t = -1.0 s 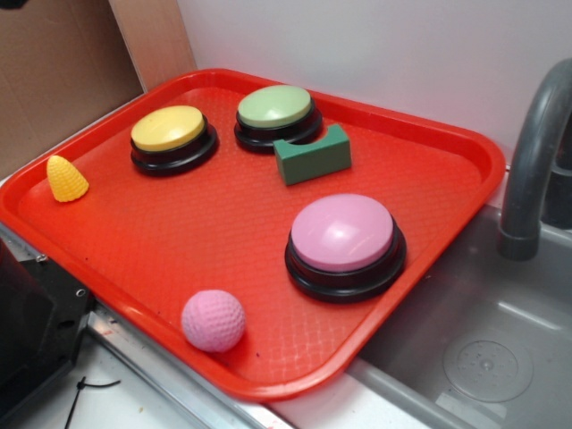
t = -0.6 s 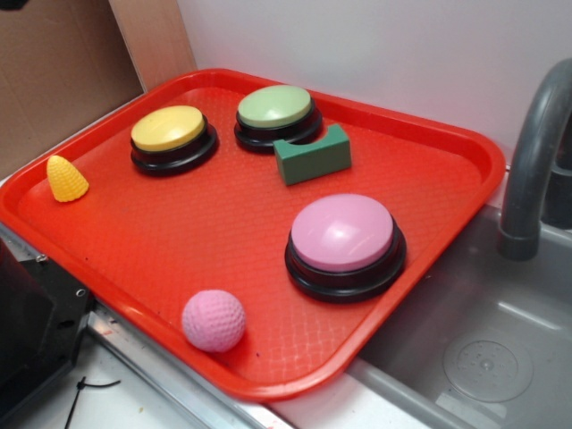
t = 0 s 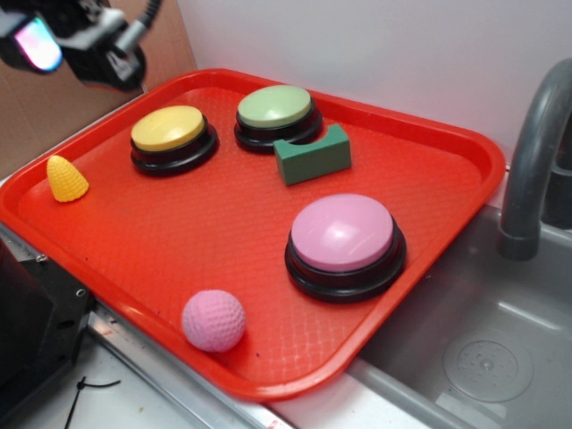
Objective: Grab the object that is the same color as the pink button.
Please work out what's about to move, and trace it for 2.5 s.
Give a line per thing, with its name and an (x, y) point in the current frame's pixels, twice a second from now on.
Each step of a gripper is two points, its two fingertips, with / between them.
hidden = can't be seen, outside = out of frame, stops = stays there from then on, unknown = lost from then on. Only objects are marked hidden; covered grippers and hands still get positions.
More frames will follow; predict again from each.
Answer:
robot's right gripper: (74, 99)/(139, 112) (145, 204)/(216, 206) (201, 276)/(270, 291) (201, 316)/(268, 344) (202, 336)/(256, 367) (210, 322)/(246, 340)

